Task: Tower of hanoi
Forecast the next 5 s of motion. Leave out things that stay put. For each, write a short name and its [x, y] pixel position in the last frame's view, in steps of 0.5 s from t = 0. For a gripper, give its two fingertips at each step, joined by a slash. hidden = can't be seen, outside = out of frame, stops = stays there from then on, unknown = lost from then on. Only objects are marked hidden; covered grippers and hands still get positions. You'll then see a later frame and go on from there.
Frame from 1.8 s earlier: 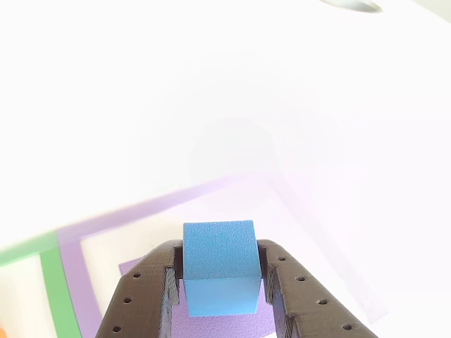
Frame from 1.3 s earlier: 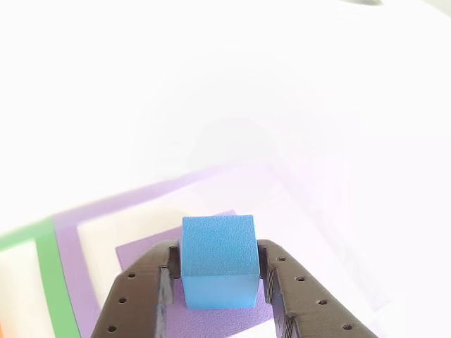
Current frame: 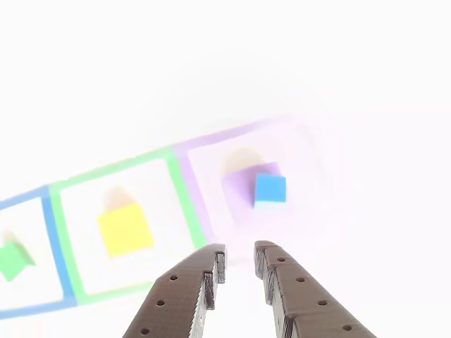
small blue cube: [270, 192] [351, 192] hidden hidden hidden hidden hidden hidden hidden hidden hidden
green cube: [14, 261] [119, 189] [144, 202] [163, 222] [163, 240] [157, 258] [179, 267] [202, 270] [206, 271] stops
large purple block: [256, 196] [338, 193] hidden hidden hidden hidden hidden hidden hidden hidden hidden
robot gripper: [225, 248]/[256, 245] [226, 248]/[256, 245] [163, 249]/[256, 244] [96, 250]/[256, 244] [74, 251]/[256, 244] [67, 251]/[256, 244] [70, 251]/[256, 244] [87, 249]/[256, 244] [126, 246]/[257, 244] [153, 245]/[258, 244] [153, 245]/[258, 244]

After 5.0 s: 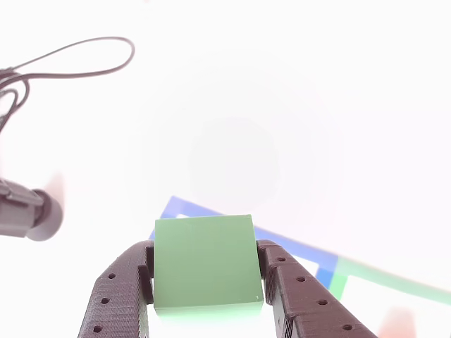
small blue cube: hidden [392, 270] [362, 239] [380, 243] [431, 269] [450, 272] [450, 261] [450, 260] [450, 278] [405, 290] [335, 225]
green cube: [208, 271] [208, 271] [208, 271] [208, 271] [208, 271] [208, 272] [208, 272] [209, 277] [212, 301] [214, 307] [170, 253]
large purple block: hidden [378, 267] [348, 238] [359, 247] [405, 280] [429, 289] [436, 278] [440, 277] [447, 294] [383, 292] [318, 228]
robot gripper: [153, 245]/[258, 244] [153, 245]/[258, 245] [153, 245]/[258, 245] [153, 245]/[258, 244] [153, 244]/[258, 244] [153, 244]/[258, 244] [153, 244]/[258, 244] [146, 245]/[258, 244] [112, 246]/[256, 244] [198, 245]/[256, 244] [208, 246]/[256, 245]

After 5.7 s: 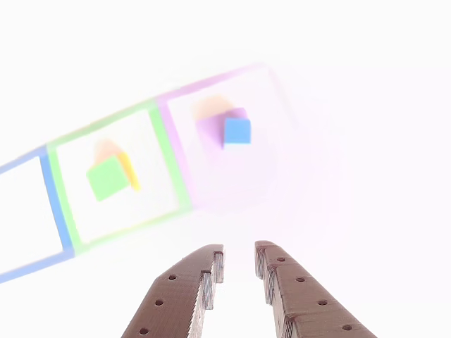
small blue cube: [237, 134] [214, 175] [205, 209] [197, 244] [190, 272] [184, 270] [185, 261] [214, 260] [219, 260] stops
green cube: [109, 178] [56, 239] hidden hidden hidden hidden hidden hidden [0, 337] [64, 329] [163, 170]
large purple block: [227, 138] [202, 182] [193, 219] [185, 257] [178, 288] [174, 289] [172, 282] [186, 285] [212, 303] [240, 285] [294, 153]
robot gripper: [223, 248]/[256, 245] [109, 246]/[256, 244] [100, 247]/[256, 244] [91, 248]/[256, 244] [84, 249]/[256, 244] [89, 248]/[256, 244] [122, 246]/[256, 244] [174, 246]/[256, 244] [179, 245]/[258, 244] stops

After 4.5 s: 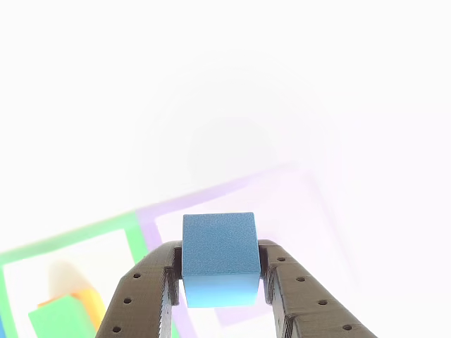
small blue cube: [221, 260] [221, 260] [221, 260] [221, 260] [221, 260] [221, 260] [221, 260] [215, 258] [206, 258] [204, 322] [195, 233]
green cube: [64, 329] [163, 170] [181, 205] [199, 240] [211, 265] [222, 286] [228, 298] [220, 292] [211, 290] [205, 329] [196, 236]
large purple block: [240, 285] [294, 153] [339, 192] [384, 230] [408, 258] [426, 283] [439, 297] [438, 290] [431, 285] [393, 314] [338, 224]
robot gripper: [181, 245]/[259, 244] [181, 246]/[259, 245] [181, 245]/[259, 245] [181, 245]/[259, 244] [181, 245]/[259, 244] [181, 245]/[259, 244] [181, 245]/[259, 244] [171, 245]/[258, 244] [119, 246]/[256, 244] [156, 245]/[256, 244] [213, 247]/[256, 244]

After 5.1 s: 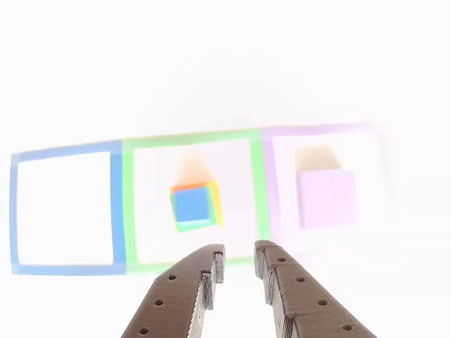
small blue cube: [192, 206] [109, 186] [25, 220] hidden hidden hidden hidden hidden hidden hidden hidden
green cube: [194, 211] [114, 188] [34, 220] hidden hidden hidden hidden hidden hidden hidden hidden
large purple block: [326, 199] [235, 150] [127, 165] [97, 223] [105, 234] [113, 245] [121, 253] [124, 248] [128, 243] [149, 243] [171, 226]
robot gripper: [223, 248]/[256, 244] [200, 248]/[256, 245] [87, 252]/[256, 245] [0, 273]/[256, 245] [0, 278]/[256, 244] [0, 282]/[256, 244] [0, 284]/[256, 244] [2, 276]/[256, 244] [3, 268]/[256, 244] [36, 257]/[256, 244] [82, 249]/[262, 244]

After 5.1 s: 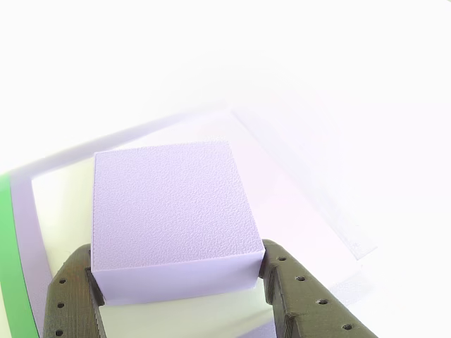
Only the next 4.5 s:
small blue cube: hidden hidden hidden [37, 337] hidden [293, 231] [389, 278] [450, 306] hidden hidden
green cube: hidden hidden hidden [51, 337] hidden [288, 234] [384, 283] [450, 319] [450, 327] hidden

